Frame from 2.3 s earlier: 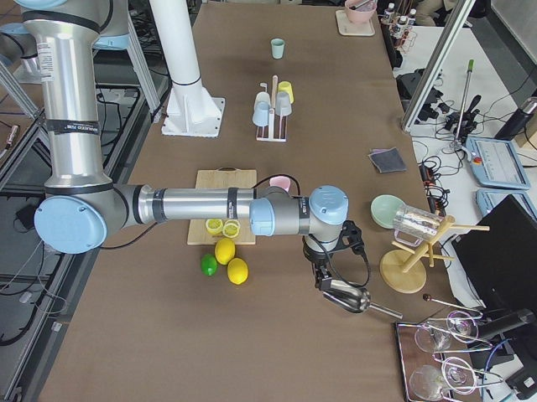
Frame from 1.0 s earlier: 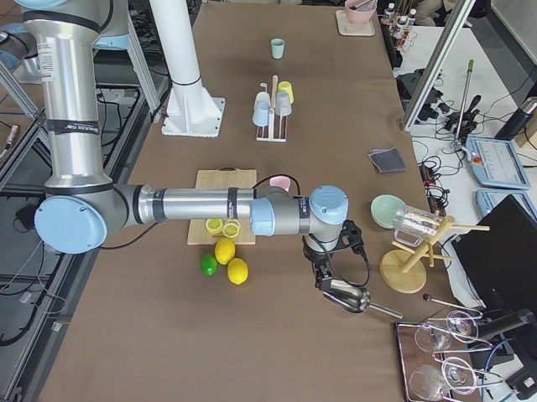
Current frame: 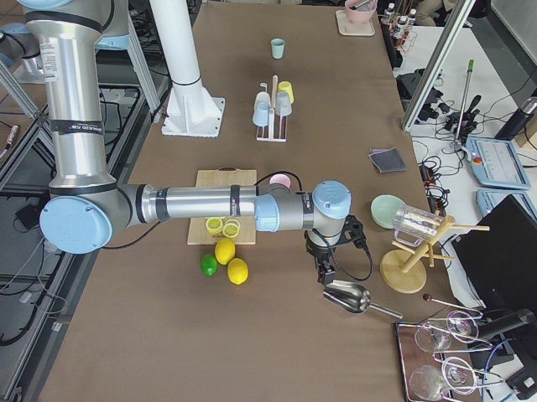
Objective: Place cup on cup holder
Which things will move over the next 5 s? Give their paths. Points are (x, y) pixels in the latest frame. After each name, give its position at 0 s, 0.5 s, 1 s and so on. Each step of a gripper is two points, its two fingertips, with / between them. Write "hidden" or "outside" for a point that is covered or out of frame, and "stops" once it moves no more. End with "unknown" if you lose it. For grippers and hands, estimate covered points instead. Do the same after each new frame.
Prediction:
robot's left gripper: outside/(307, 1) (318, 11)/(311, 20) (321, 19)/(311, 29) (325, 20)/(311, 30) (321, 30)/(306, 36) (309, 38)/(292, 42) (297, 43)/(281, 45) (290, 46)/(275, 46) (286, 49)/(270, 47) stops
robot's right gripper: (311, 252)/(321, 279) (315, 239)/(327, 264) (318, 227)/(333, 250) (320, 214)/(335, 235) (317, 196)/(333, 214) (308, 169)/(323, 185) (311, 159)/(325, 173) (300, 159)/(315, 171) (293, 164)/(309, 177) (289, 170)/(304, 183) (284, 171)/(299, 184)

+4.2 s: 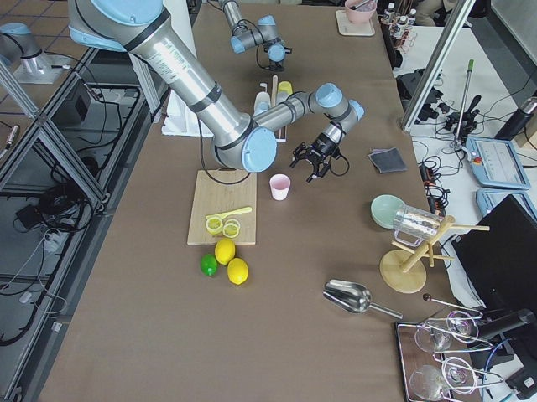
robot's left gripper: (284, 50)/(269, 49) (284, 51)/(269, 50) (283, 50)/(268, 49) (284, 50)/(269, 49) (285, 49)/(270, 48) (284, 48)/(271, 47) (289, 43)/(279, 42) (301, 37)/(290, 37) (311, 35)/(299, 37) (320, 29)/(309, 33) (324, 24)/(314, 31)
robot's right gripper: (291, 168)/(306, 181) (287, 169)/(302, 183) (282, 172)/(296, 186) (278, 175)/(293, 188) (277, 175)/(291, 188) (274, 176)/(289, 189) (273, 177)/(288, 190) (272, 178)/(287, 191) (270, 179)/(286, 192) stops

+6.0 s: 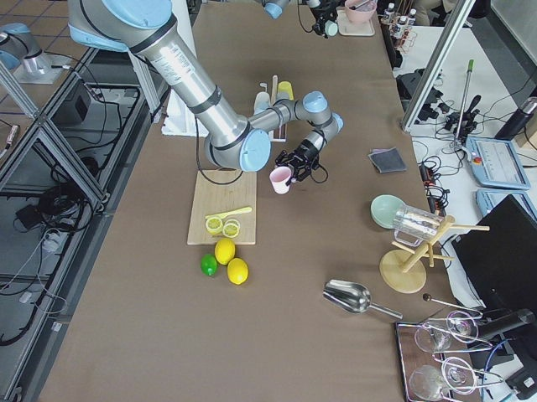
pink cup: (280, 180) (286, 168) (296, 157) (308, 148) (313, 141) (315, 135) (314, 123) (309, 105) (303, 93) (296, 91) (290, 90)
mint green cup: (330, 28) (329, 30) (315, 30) (295, 30) (279, 41) (263, 57) (258, 68) (261, 74) (262, 79) (262, 83) (261, 87)
robot's left gripper: (334, 30)/(326, 39) (335, 36)/(326, 44) (327, 29)/(316, 35) (304, 30)/(290, 32) (282, 48)/(268, 47) (266, 67)/(251, 65) (265, 74)/(251, 74) (269, 80)/(254, 80) (269, 83)/(255, 84) stops
robot's right gripper: (273, 176)/(285, 185) (279, 163)/(292, 171) (288, 158)/(302, 166) (299, 148)/(313, 155) (307, 139)/(320, 146) (308, 134)/(322, 142) (310, 123)/(325, 129) (302, 108)/(316, 112) (294, 96)/(309, 100) (287, 98)/(302, 101) (280, 94)/(296, 96)

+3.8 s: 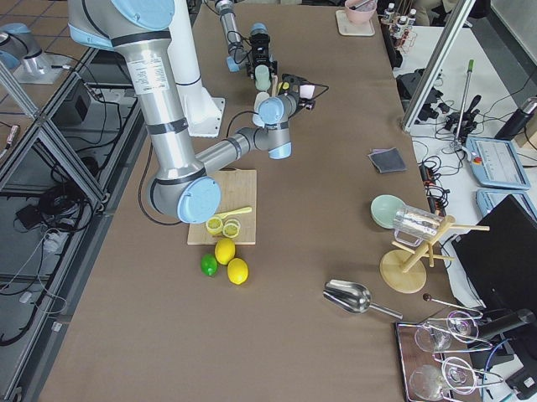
pink cup: (305, 93) (299, 92) (292, 90) (288, 91) (288, 94) (287, 98) (285, 105) (283, 112) (282, 116) stops
mint green cup: (263, 78) (262, 82) (261, 86) (261, 89) (262, 90) (263, 91) stops
robot's left gripper: (269, 82)/(255, 83) (270, 84)/(255, 85) (270, 84)/(255, 85) (272, 82)/(253, 83) (278, 80)/(258, 82) (296, 72)/(278, 77) (311, 68)/(294, 75) (312, 65)/(298, 74) (304, 58)/(293, 66) (298, 30)/(291, 38) (291, 10)/(289, 17)
robot's right gripper: (297, 97)/(312, 101) (289, 99)/(304, 102) (283, 94)/(298, 96) (278, 95)/(293, 97) (278, 98)/(293, 100) (279, 99)/(294, 101) (278, 101)/(293, 103) (276, 103)/(293, 104) (278, 102)/(298, 104) (293, 114)/(315, 118) (316, 145)/(334, 161)

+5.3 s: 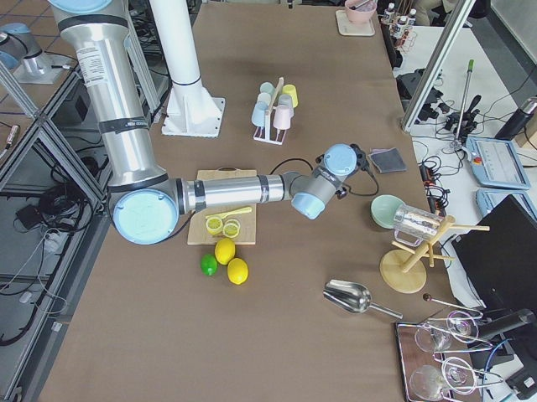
robot's left gripper: (290, 1)/(289, 8) outside/(282, 3) outside/(280, 1) outside/(281, 0) outside outside outside outside stops
robot's right gripper: (324, 181)/(336, 203) (328, 243)/(331, 269) (327, 267)/(327, 295) (319, 278)/(317, 308) (311, 277)/(306, 307) (309, 272)/(303, 301) (310, 267)/(304, 297) stops

